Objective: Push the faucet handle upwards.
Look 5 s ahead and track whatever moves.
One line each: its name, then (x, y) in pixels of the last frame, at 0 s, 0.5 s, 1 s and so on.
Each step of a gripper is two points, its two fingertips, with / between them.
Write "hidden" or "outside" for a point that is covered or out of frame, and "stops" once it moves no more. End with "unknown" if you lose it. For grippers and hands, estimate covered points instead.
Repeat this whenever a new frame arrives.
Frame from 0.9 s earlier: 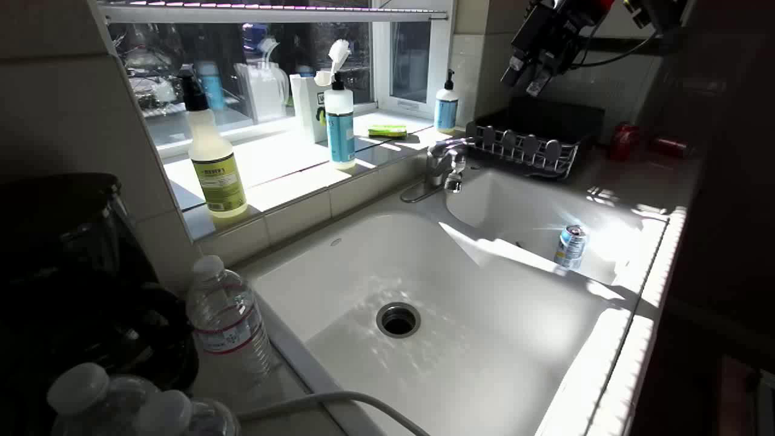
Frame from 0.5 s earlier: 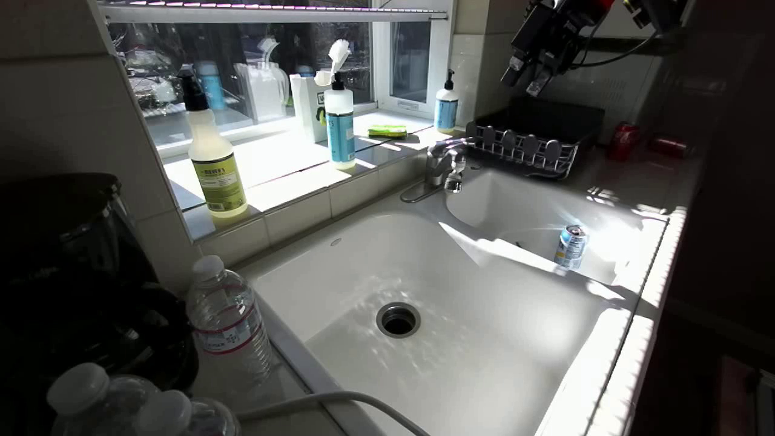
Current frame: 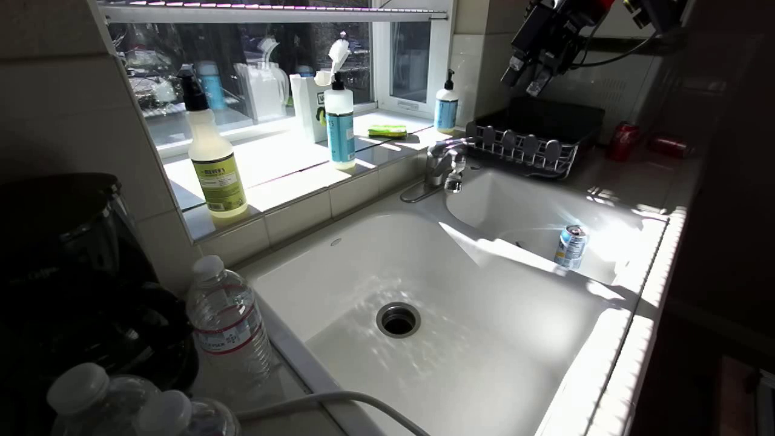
gripper: (530, 94)/(506, 86) (529, 109)/(500, 101) (510, 141)/(483, 126) (499, 144)/(476, 123) (491, 146)/(471, 122) (479, 149)/(462, 120) (465, 149)/(451, 117) (461, 140)/(449, 106) (460, 139)/(450, 104) stops

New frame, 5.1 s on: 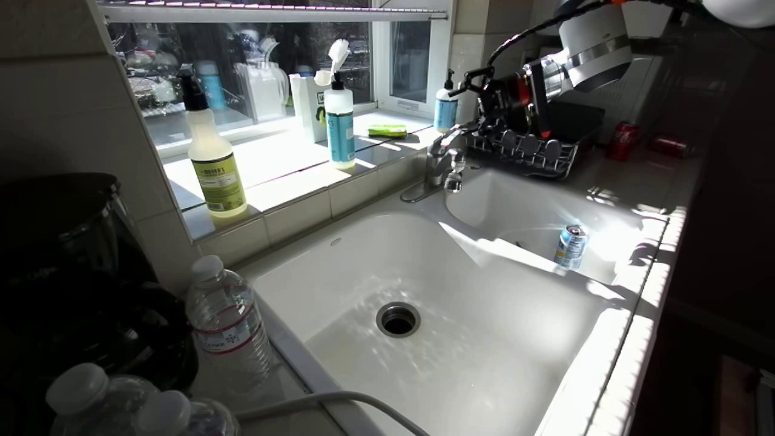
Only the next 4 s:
gripper: (459, 134)/(448, 98) (458, 132)/(448, 96) (458, 130)/(448, 94) (457, 126)/(447, 89) (461, 128)/(446, 94) (480, 127)/(456, 100) (498, 130)/(470, 111) (517, 135)/(493, 118) (549, 141)/(536, 134)

